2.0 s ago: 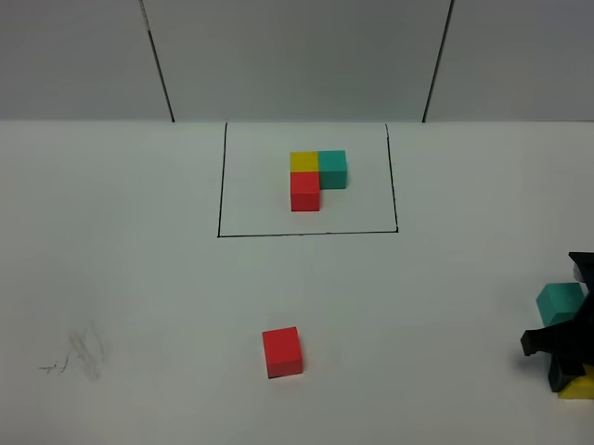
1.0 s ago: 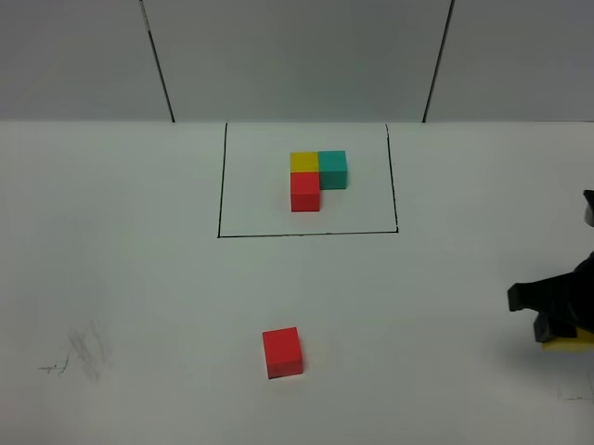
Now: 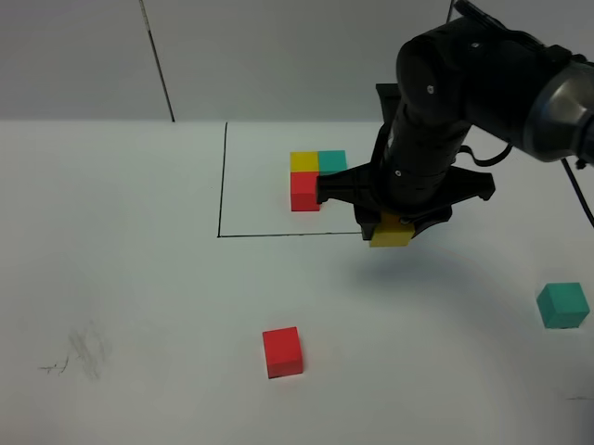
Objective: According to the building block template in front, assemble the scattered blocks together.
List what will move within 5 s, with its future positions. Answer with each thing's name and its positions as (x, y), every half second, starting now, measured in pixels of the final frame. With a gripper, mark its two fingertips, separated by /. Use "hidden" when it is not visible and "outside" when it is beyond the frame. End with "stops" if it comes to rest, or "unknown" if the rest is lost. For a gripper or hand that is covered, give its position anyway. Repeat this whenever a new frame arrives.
yellow block: (390, 227) (368, 242) (336, 256) (305, 270) (273, 285) (275, 289) (278, 302) (281, 310) (281, 314) (280, 321) (279, 323)
black robot gripper: (367, 239)/(412, 236) (345, 254)/(389, 253) (314, 269)/(357, 266) (284, 284)/(326, 279) (253, 299)/(295, 292) (255, 304)/(297, 297) (259, 317)/(301, 309) (262, 326)/(303, 318) (262, 330)/(302, 323) (260, 337)/(302, 330) (260, 340)/(302, 333)

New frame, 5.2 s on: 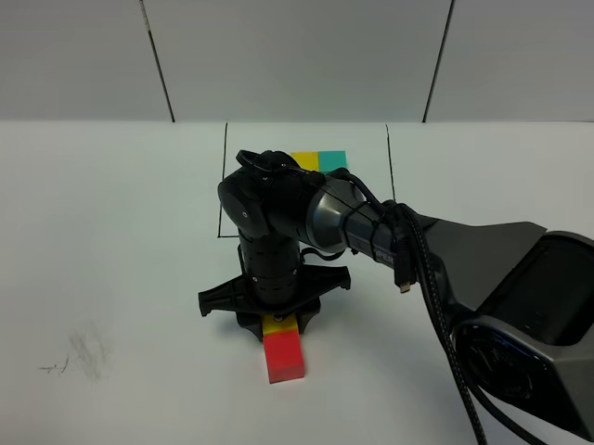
black robot gripper: (260, 340)/(302, 333) (262, 344)/(303, 337) (262, 345)/(303, 338) (262, 346)/(303, 338) (262, 347)/(303, 338) (261, 347)/(302, 339) (260, 348)/(301, 340) (255, 345)/(301, 335) (250, 338)/(301, 327) (246, 319)/(303, 306) (253, 251)/(312, 237)

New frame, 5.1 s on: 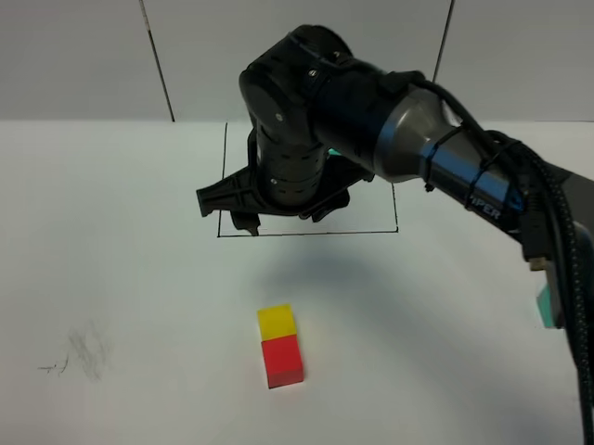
black robot gripper: (254, 235)/(315, 221) (327, 137)/(395, 127) (457, 87)/(529, 83) (563, 131)/(592, 131) (592, 198)/(592, 200) (589, 243)/(592, 244) (576, 265)/(592, 265) (564, 274)/(592, 274) (549, 284)/(592, 284) (541, 294)/(592, 294) (538, 307)/(592, 308)

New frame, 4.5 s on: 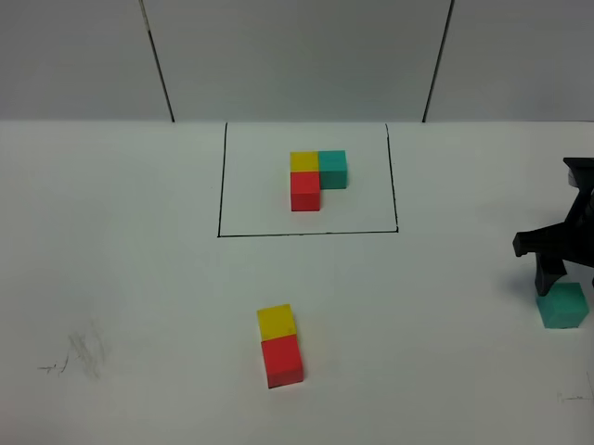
teal block: (562, 305) (562, 305) (562, 305) (562, 305) (562, 305) (562, 305) (562, 302) (577, 273) (575, 268) (484, 251) (463, 231)
black robot gripper: (541, 295)/(592, 295) (538, 307)/(592, 308) (542, 312)/(592, 312) (538, 311)/(592, 312) (532, 317)/(587, 319) (534, 319)/(584, 320) (540, 316)/(584, 316) (555, 285)/(592, 285) (561, 283)/(592, 269) (475, 271)/(502, 249) (455, 251)/(479, 224)

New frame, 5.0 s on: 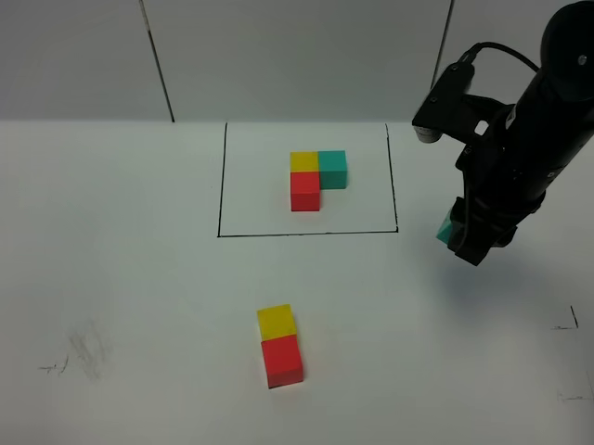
teal block: (461, 229) (422, 243) (377, 262) (344, 283) (328, 303) (321, 309) (315, 315) (313, 316) stops
black robot gripper: (454, 249)/(477, 222) (421, 266)/(428, 235) (380, 285)/(378, 253) (351, 305)/(341, 275) (335, 325)/(324, 294) (328, 331)/(318, 299) (320, 337)/(312, 305) (318, 338)/(310, 306) stops

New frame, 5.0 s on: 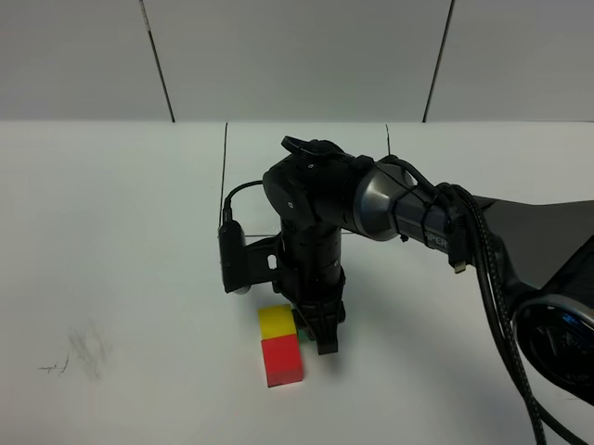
black robot gripper: (315, 341)/(308, 309) (316, 348)/(309, 315) (314, 348)/(309, 315) (312, 348)/(308, 314) (310, 348)/(308, 314) (310, 348)/(308, 314) (308, 352)/(307, 312) (306, 356)/(305, 310) (307, 359)/(307, 307) (317, 349)/(320, 295) (337, 309)/(350, 260)

